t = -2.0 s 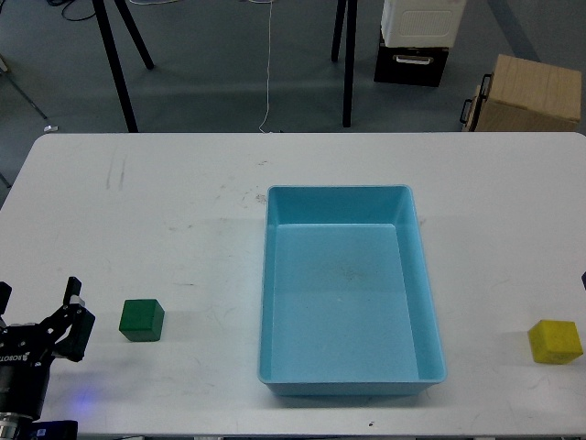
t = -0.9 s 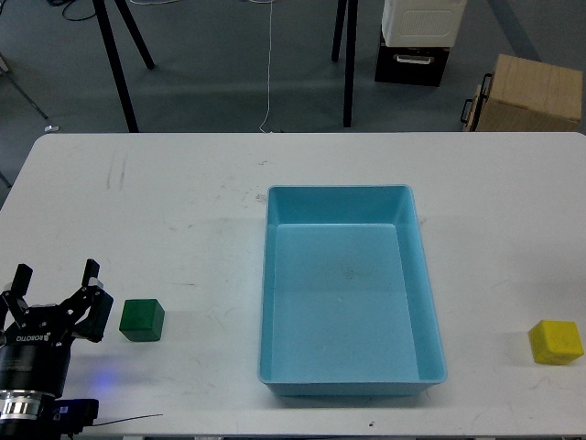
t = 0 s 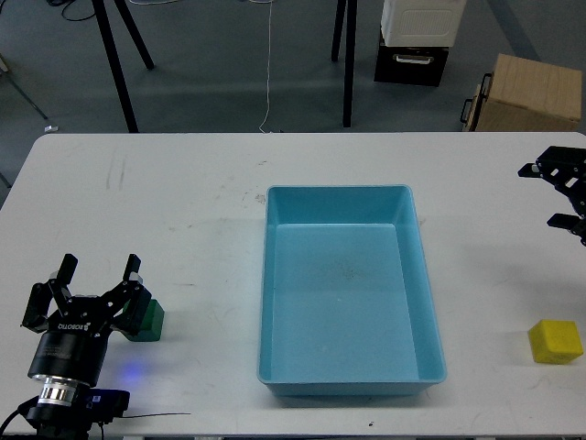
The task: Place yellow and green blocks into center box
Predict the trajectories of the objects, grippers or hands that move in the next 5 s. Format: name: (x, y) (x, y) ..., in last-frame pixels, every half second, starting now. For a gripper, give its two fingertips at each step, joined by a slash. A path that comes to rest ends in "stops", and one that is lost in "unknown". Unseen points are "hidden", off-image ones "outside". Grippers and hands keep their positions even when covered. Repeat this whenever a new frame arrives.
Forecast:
yellow block: (556, 342) (556, 342) (556, 342) (556, 342) (529, 311) (479, 251) (369, 236) (326, 300) stops
left gripper: (70, 257)/(134, 257) (79, 261)/(142, 262) (79, 262)/(142, 263) (79, 261)/(142, 262) (81, 262)/(144, 264) (84, 264)/(147, 266) (86, 266)/(149, 268) (89, 265)/(152, 268) (102, 259)/(164, 264) (103, 251)/(166, 256) outside
right gripper: (550, 221)/(521, 171) (486, 210)/(484, 217) (542, 313)/(553, 334) (530, 319)/(547, 337) (506, 293)/(523, 309) (463, 238)/(478, 253) (360, 215)/(376, 228) (368, 195)/(379, 194) (484, 73)/(463, 15) (498, 23)/(508, 0) outside

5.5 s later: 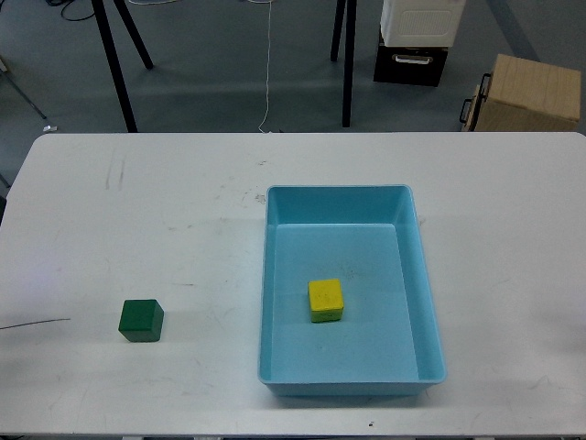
green block: (142, 320) (142, 320) (142, 320) (142, 320) (142, 320) (142, 320) (142, 320) (142, 320) (142, 320) (154, 313) (264, 246)
left gripper: outside outside (115, 127)/(131, 196) (181, 225)/(145, 262) (168, 298)/(111, 309) (169, 308)/(119, 307) (170, 312)/(119, 310) (171, 316)/(119, 313) (171, 321)/(119, 316) (172, 315)/(140, 305) (286, 254)/(250, 237)
right gripper: outside (581, 247)/(584, 245) (568, 238)/(584, 236) (574, 239)/(584, 237) (578, 242)/(584, 240) (582, 253)/(584, 251) (581, 260)/(584, 258) (580, 262)/(584, 261) (580, 264)/(584, 262) (583, 268)/(584, 266) (584, 271)/(584, 269)

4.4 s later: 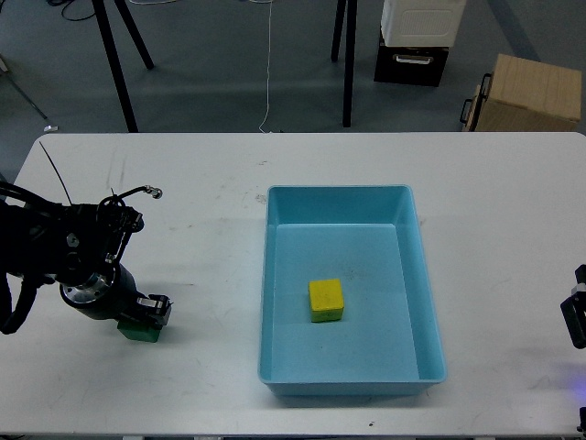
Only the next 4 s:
green block: (141, 321) (259, 247) (301, 243) (296, 274) (295, 279) stops
left gripper: (158, 323)/(126, 313) (281, 254)/(245, 238) (324, 251)/(286, 235) (456, 191)/(405, 175) outside outside (0, 115)/(42, 115) (0, 245)/(41, 247) (0, 303)/(41, 305)
right gripper: (582, 268)/(584, 266) (584, 270)/(584, 269) (584, 278)/(584, 277) outside outside outside outside (576, 278)/(584, 276) (566, 287)/(584, 285)

